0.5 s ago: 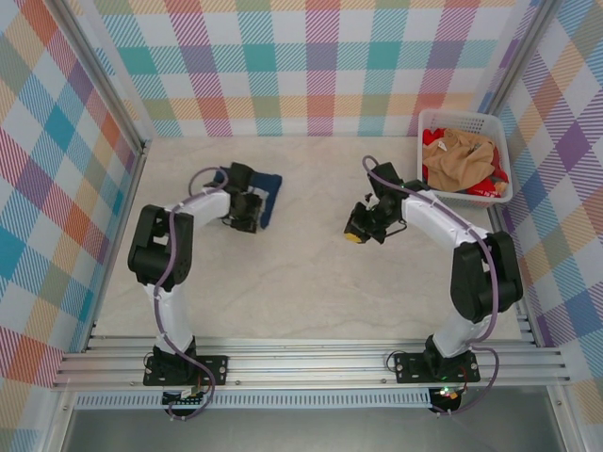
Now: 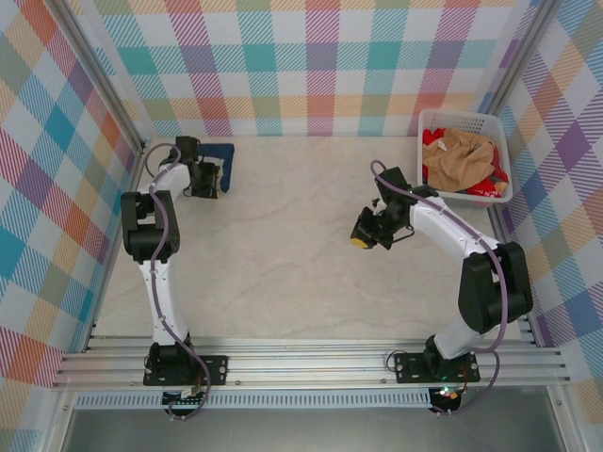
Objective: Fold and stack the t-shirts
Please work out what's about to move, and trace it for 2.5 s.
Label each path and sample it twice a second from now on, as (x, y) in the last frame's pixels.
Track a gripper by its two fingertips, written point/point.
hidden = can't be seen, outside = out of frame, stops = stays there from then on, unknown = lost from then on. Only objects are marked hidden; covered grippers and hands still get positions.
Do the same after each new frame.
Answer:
robot's left gripper: (216, 193)/(217, 178) (216, 185)/(219, 169) (200, 195)/(222, 169) (159, 259)/(194, 245) (174, 236)/(206, 227) (181, 231)/(212, 224)
robot's right gripper: (353, 241)/(354, 242) (355, 241)/(355, 242) (372, 217)/(399, 235) (403, 251)/(438, 256) (411, 237)/(444, 241) (405, 222)/(435, 226)

